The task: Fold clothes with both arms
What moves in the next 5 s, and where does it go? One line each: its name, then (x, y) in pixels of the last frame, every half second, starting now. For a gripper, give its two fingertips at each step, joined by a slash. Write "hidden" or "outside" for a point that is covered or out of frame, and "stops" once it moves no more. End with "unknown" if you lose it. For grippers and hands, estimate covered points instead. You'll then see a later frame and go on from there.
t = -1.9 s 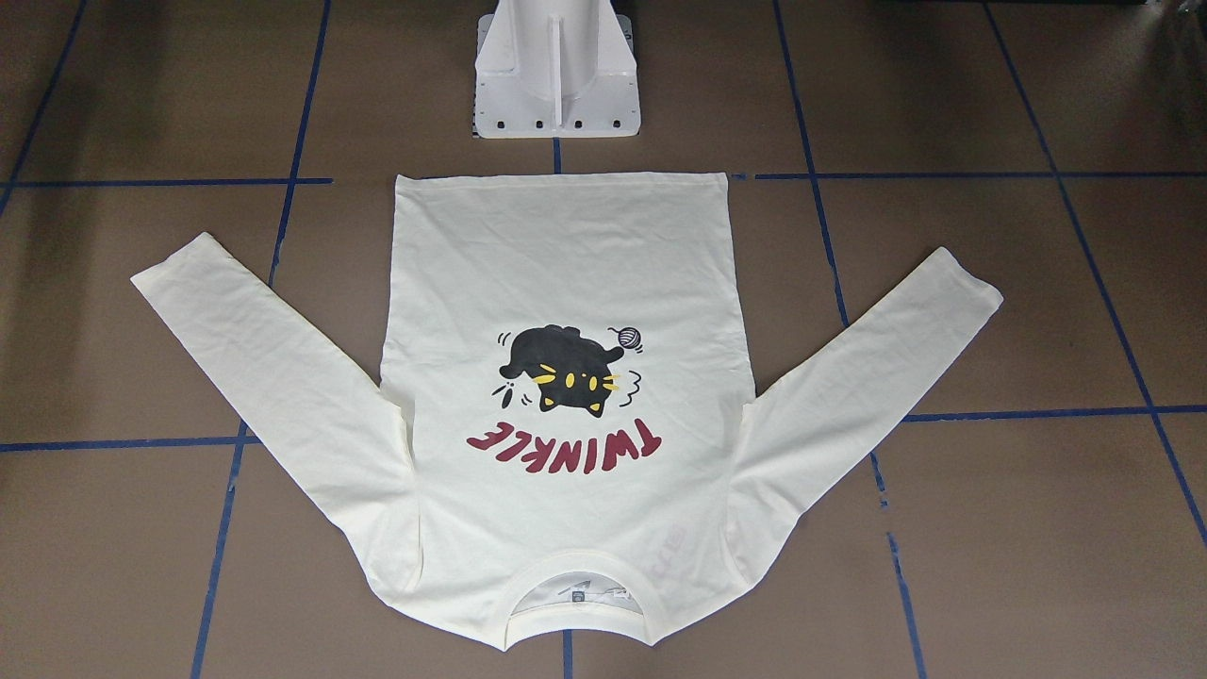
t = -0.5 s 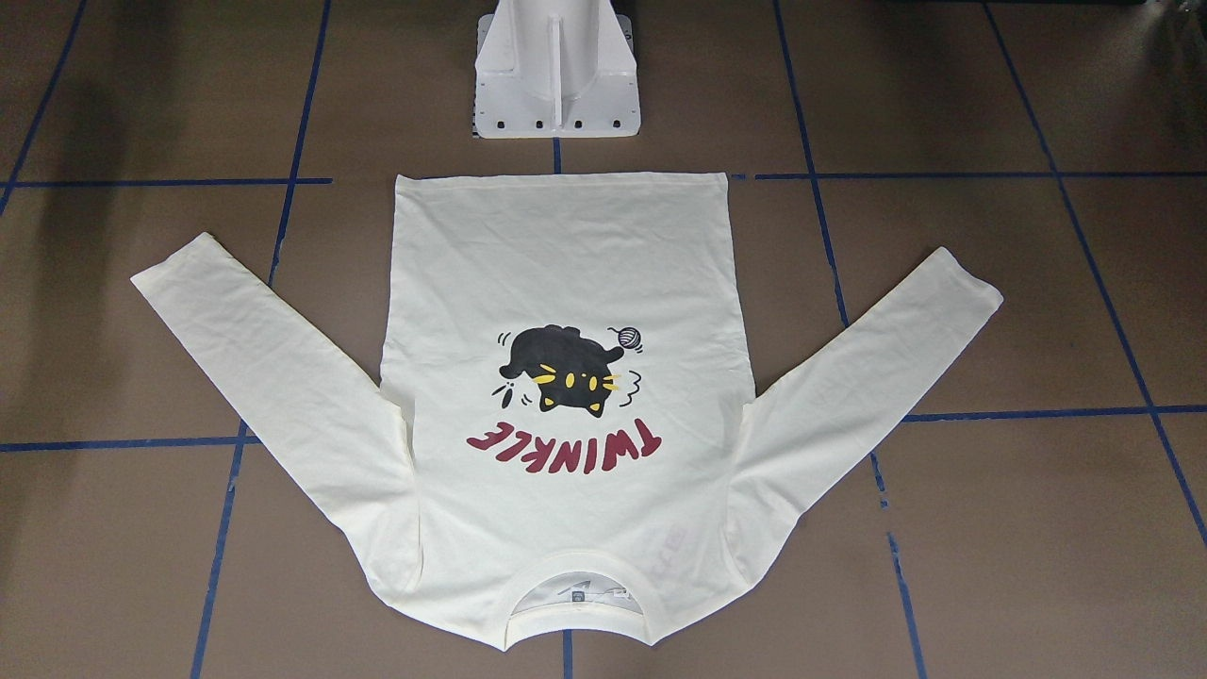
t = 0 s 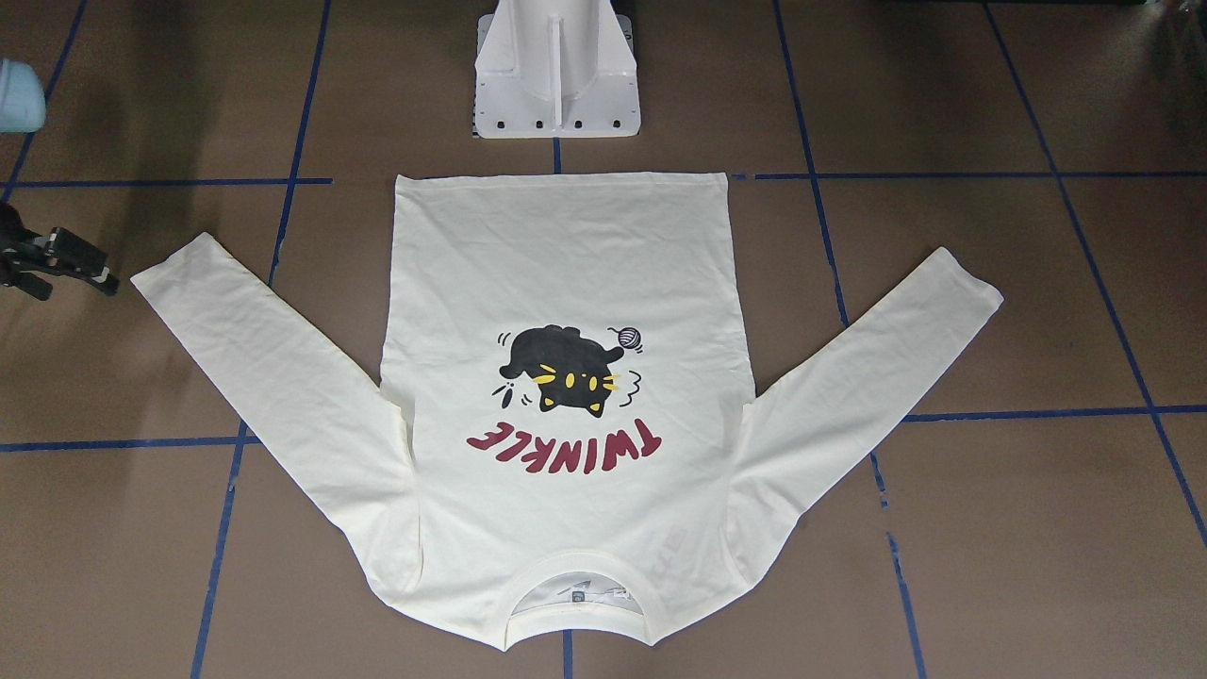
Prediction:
cream long-sleeve cat-print shirt: (568, 407) (568, 407) (568, 407) (568, 407) (569, 407) (582, 409) (600, 412) (610, 412) stops
robot's left gripper: outside outside outside outside outside outside outside outside outside (1142, 287)/(1082, 275) (1071, 306)/(1018, 303)
robot's right gripper: (109, 293)/(46, 298) (176, 284)/(118, 283) (165, 279)/(116, 274) (161, 286)/(125, 281) (152, 282)/(150, 282) (254, 284)/(254, 283) (530, 301)/(529, 301) (749, 333)/(748, 332) (802, 340)/(767, 335) (677, 383)/(608, 363) (427, 384)/(369, 362)

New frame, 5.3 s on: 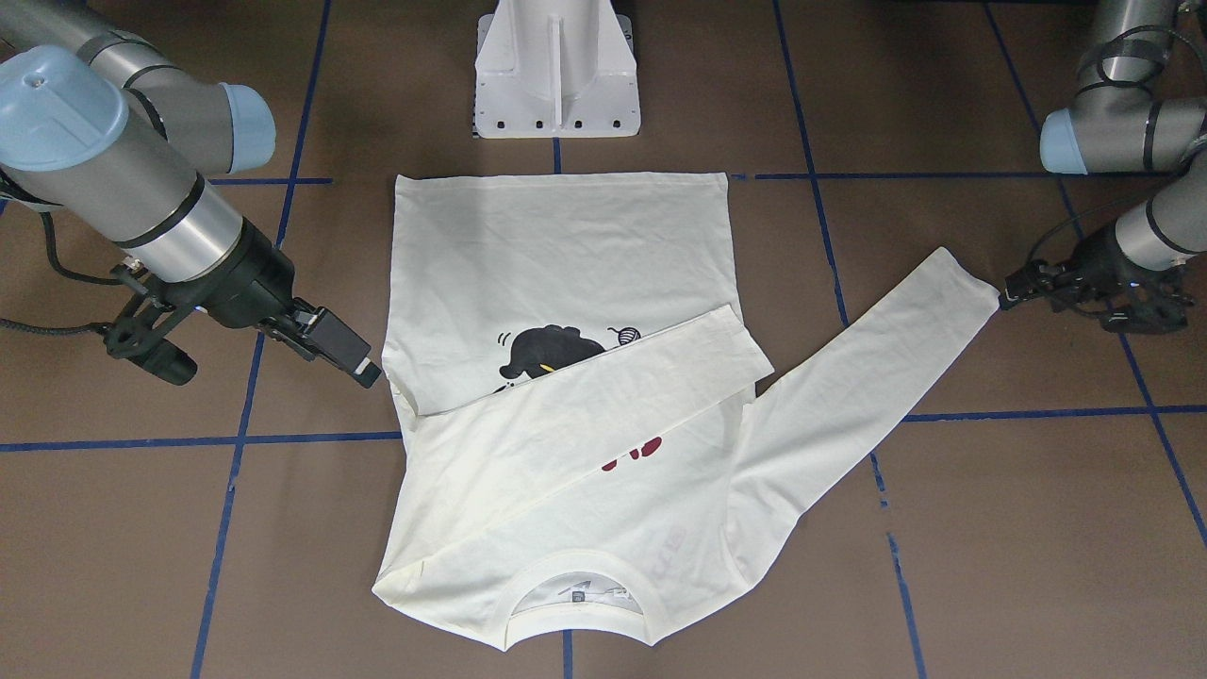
cream long-sleeve cat-print shirt: (615, 411) (615, 411) (615, 411) (614, 411) (610, 411) (595, 410) (580, 410) stops
robot's left gripper: (1052, 309)/(1003, 306) (1024, 305)/(979, 301) (1013, 304)/(977, 300) (996, 304)/(988, 303) (958, 289)/(957, 288) (817, 316)/(816, 316) (513, 353)/(512, 353) (385, 383)/(384, 383) (384, 363)/(350, 360) (563, 308)/(509, 300) (657, 286)/(604, 275)
robot's right gripper: (375, 382)/(320, 359) (362, 384)/(309, 360) (364, 383)/(310, 359) (366, 381)/(312, 357) (360, 373)/(307, 350) (223, 354)/(174, 335) (97, 336)/(51, 323) (80, 322)/(35, 310) (109, 319)/(62, 308) (298, 297)/(246, 282) (441, 210)/(393, 197)

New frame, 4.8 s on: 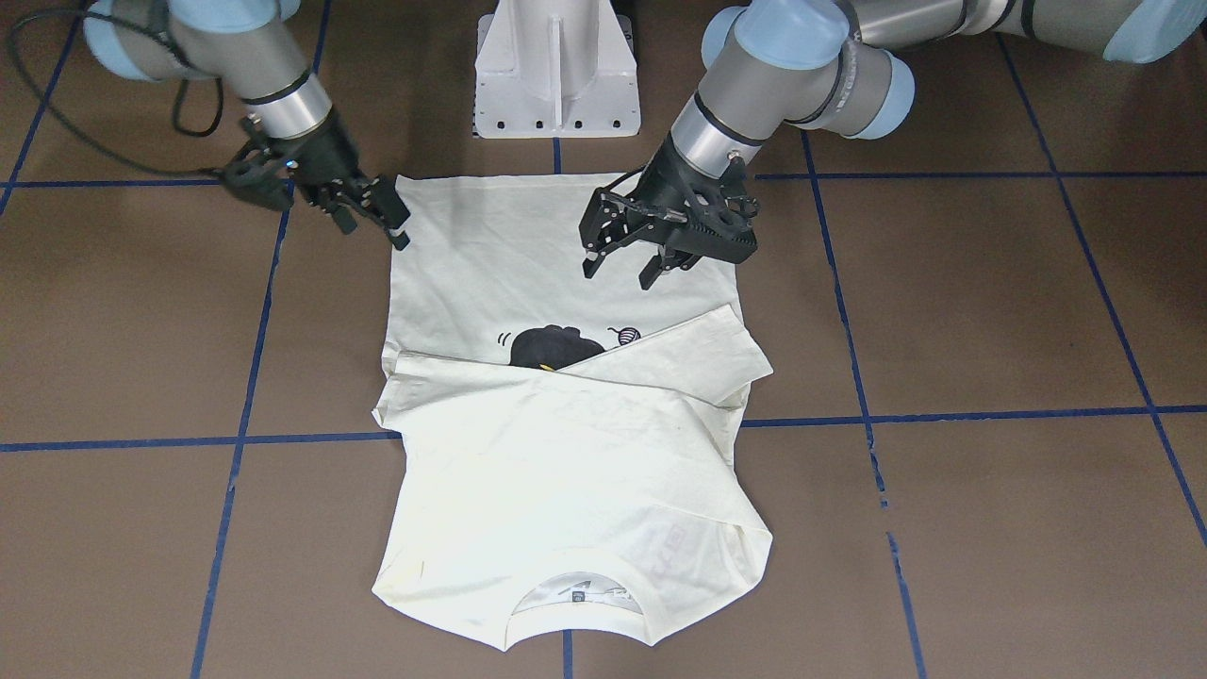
cream long-sleeve cat-print shirt: (571, 409) (571, 409) (571, 409) (571, 409) (571, 409) (571, 408) (571, 408) (571, 407) (571, 407) (570, 398) (569, 381)
robot's left gripper: (639, 287)/(587, 275) (661, 287)/(610, 277) (666, 290)/(614, 280) (666, 290)/(614, 280) (683, 283)/(630, 275) (722, 219)/(676, 221) (732, 181)/(698, 188) (737, 172)/(703, 181) (737, 177)/(705, 186) (724, 177)/(712, 181) (713, 156)/(713, 156)
robot's right gripper: (404, 249)/(355, 235) (450, 188)/(405, 175) (434, 190)/(396, 178) (410, 195)/(390, 188) (408, 186)/(406, 186) (412, 172)/(411, 172) stops

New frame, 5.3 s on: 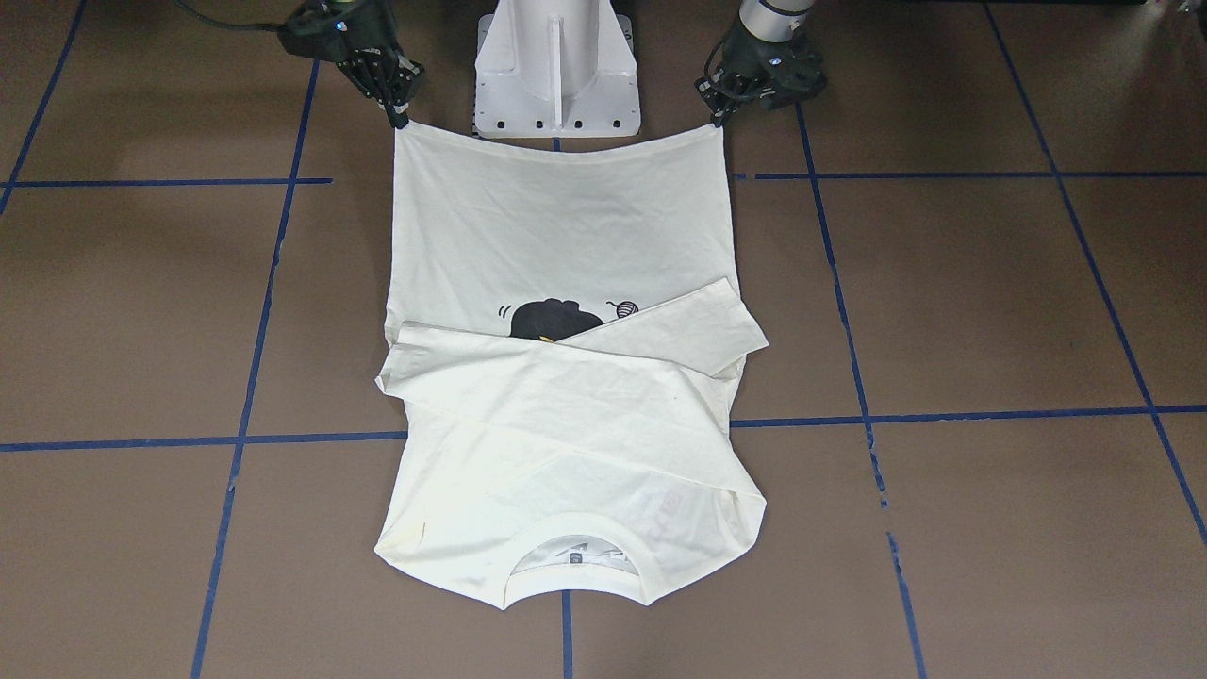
cream long-sleeve cat-print shirt: (568, 370) (569, 393) (570, 416) (571, 439) (572, 444) stops
robot's left gripper: (716, 127)/(716, 127) (707, 139)/(707, 139) (727, 288)/(727, 288) (777, 419)/(777, 420) (781, 483)/(781, 483) (784, 492)/(783, 493) (792, 490)/(789, 491) (797, 480)/(777, 487) (801, 478)/(780, 484) (807, 479)/(786, 486) (814, 483)/(794, 490)
robot's right gripper: (403, 132)/(402, 132) (405, 143)/(404, 142) (394, 277)/(393, 277) (368, 427)/(366, 426) (371, 511)/(370, 511) (370, 531)/(369, 531) (376, 536)/(364, 531) (398, 514)/(369, 501) (398, 403)/(367, 390) (385, 342)/(354, 329) (395, 343)/(364, 330)

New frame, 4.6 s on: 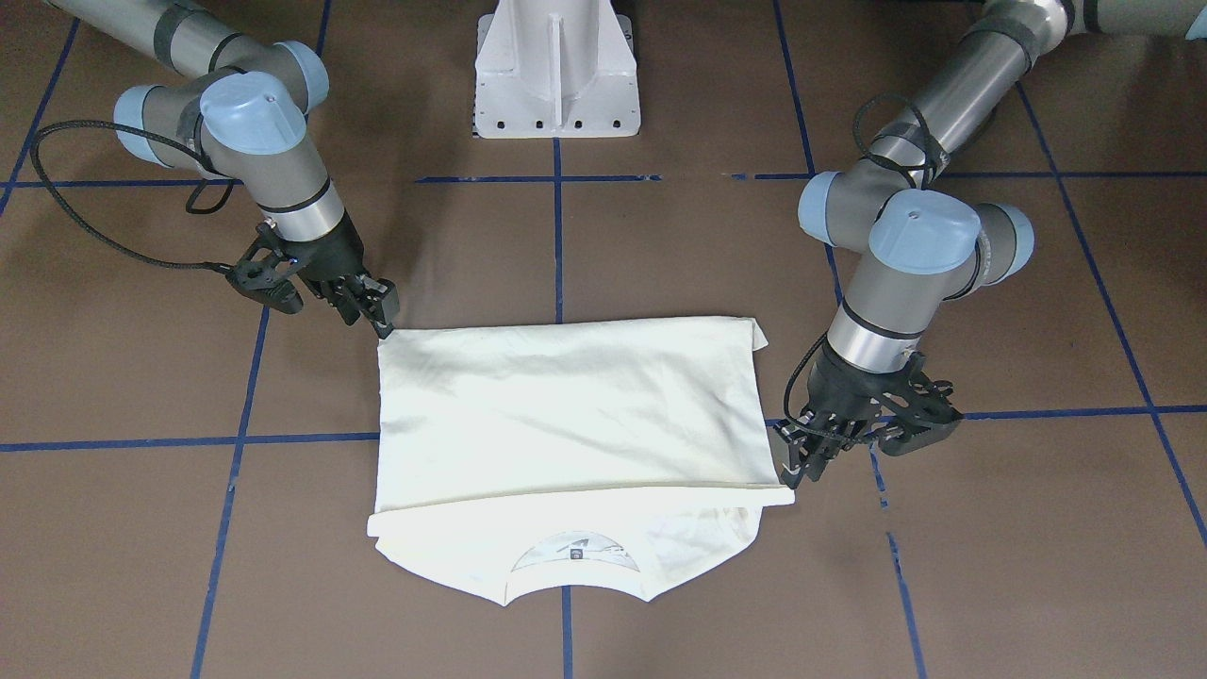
cream long-sleeve cat-print shirt: (573, 453) (573, 453) (573, 453) (572, 450) (507, 361) (459, 264) (447, 226) stops
robot's left gripper: (808, 479)/(788, 486) (817, 485)/(796, 492) (822, 489)/(801, 496) (825, 491)/(805, 498) (818, 488)/(797, 495) (784, 463)/(762, 469) (707, 376)/(682, 380) (671, 264)/(631, 271) (643, 241)/(607, 252) (635, 245)/(607, 254) (628, 259)/(621, 262)
robot's right gripper: (387, 339)/(355, 326) (397, 346)/(366, 333) (395, 344)/(379, 337) (397, 327)/(396, 327) (382, 207)/(381, 207) (401, 48)/(399, 48) (405, 107)/(369, 97) (387, 203)/(339, 187) (373, 273)/(320, 260) (367, 292)/(312, 279) (367, 294)/(313, 281)

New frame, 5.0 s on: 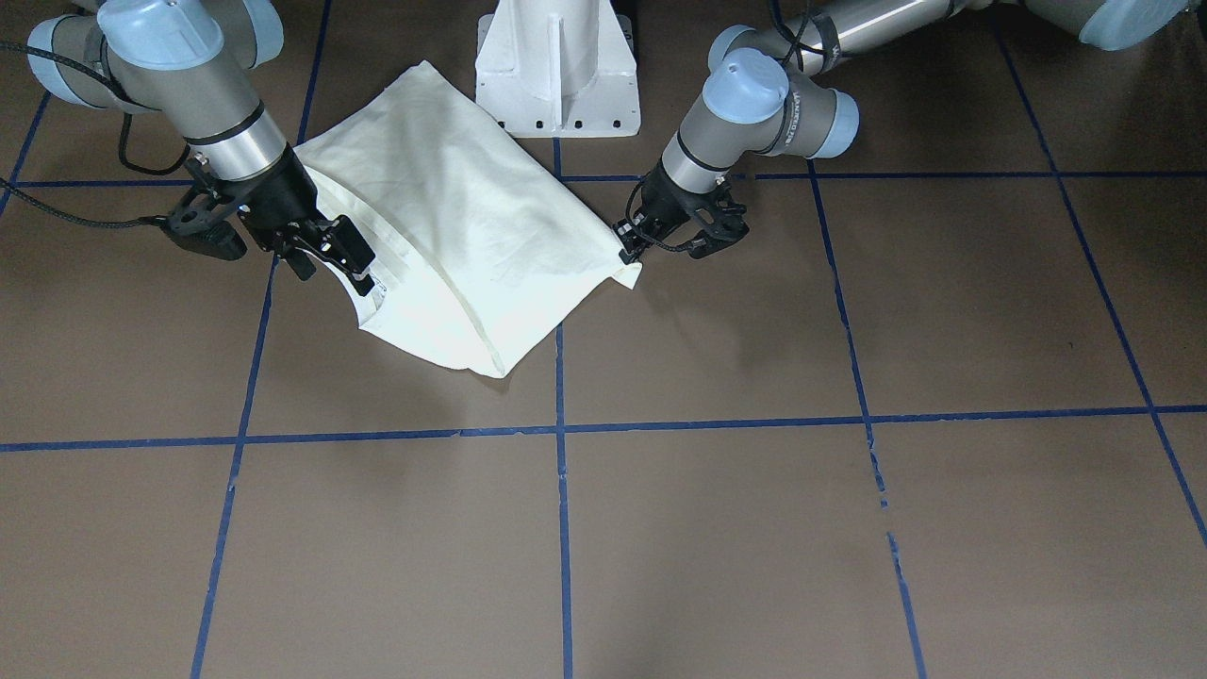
cream long-sleeve cat-print shirt: (447, 226) (454, 232) (502, 298) (554, 370) stops
robot's left gripper: (628, 260)/(623, 262) (633, 270)/(632, 270) (676, 372)/(675, 373) (682, 511)/(676, 515) (705, 448)/(670, 463) (728, 407)/(695, 419) stops
robot's right gripper: (367, 295)/(313, 281) (366, 295)/(311, 282) (365, 296)/(311, 282) (375, 293)/(320, 280) (456, 280)/(399, 272) (509, 266)/(448, 260) (480, 280)/(417, 277) (449, 273)/(385, 270) (484, 258)/(426, 245) (490, 239)/(453, 227) (484, 234)/(448, 222)

